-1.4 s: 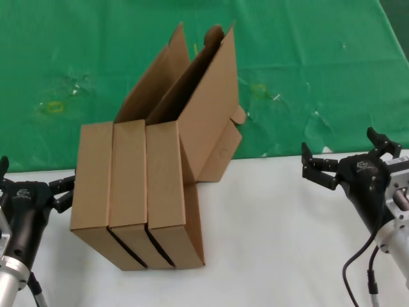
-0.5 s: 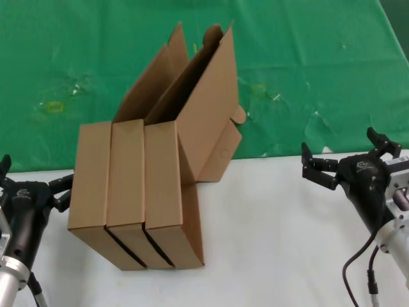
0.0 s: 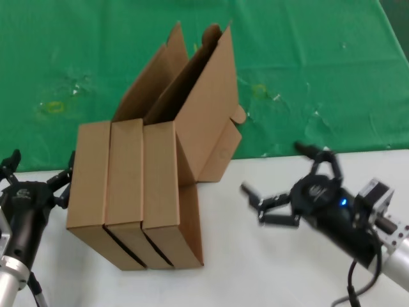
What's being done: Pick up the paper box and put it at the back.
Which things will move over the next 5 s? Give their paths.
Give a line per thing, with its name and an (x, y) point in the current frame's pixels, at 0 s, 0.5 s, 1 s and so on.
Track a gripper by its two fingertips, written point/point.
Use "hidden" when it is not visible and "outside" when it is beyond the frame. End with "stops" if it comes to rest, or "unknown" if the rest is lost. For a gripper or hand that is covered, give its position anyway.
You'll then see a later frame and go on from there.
brown cardboard box with open lid: (190, 150) (190, 150) (190, 150) (190, 150) (190, 150) (190, 150) (212, 139) (248, 120) (282, 99) (308, 75) (335, 50)
left gripper: (17, 150)/(73, 152) (27, 149)/(65, 150) (37, 147)/(57, 147) (45, 146)/(50, 146) stops
right gripper: (243, 185)/(296, 145) (219, 222)/(258, 169) (196, 259)/(220, 192) (177, 286)/(189, 211) (173, 275)/(184, 218) (170, 260)/(181, 230) (192, 240)/(203, 226) (228, 220)/(239, 212) (266, 195)/(274, 192) (305, 156)/(309, 150) (345, 116)/(344, 109)

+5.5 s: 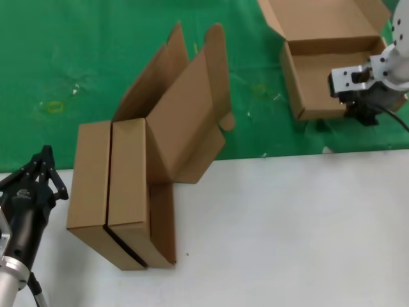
brown cardboard box with open lid: (336, 49) (346, 47) (342, 56) (339, 66) (337, 70) stops
left gripper: (45, 146)/(50, 146) (45, 146)/(50, 146) (45, 146)/(50, 146) (45, 146)/(50, 146) (43, 145)/(53, 146) (30, 146)/(64, 147) (15, 151)/(75, 153) (6, 155)/(80, 159) stops
right gripper: (348, 114)/(346, 107) (356, 110)/(355, 104) (359, 116)/(357, 107) (361, 122)/(358, 110) (366, 129)/(356, 96) (368, 132)/(353, 79) (330, 144)/(323, 83) (265, 157)/(274, 100) (237, 158)/(263, 107) (247, 152)/(290, 114) (267, 148)/(323, 120)

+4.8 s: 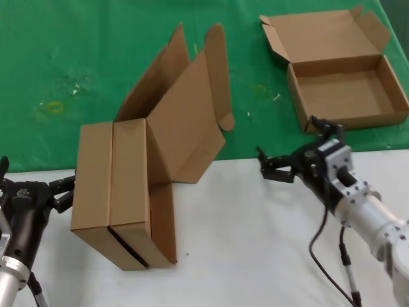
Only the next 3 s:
right gripper: (258, 148)/(313, 118) (279, 147)/(339, 124) (300, 146)/(365, 130) (304, 146)/(370, 131) stops

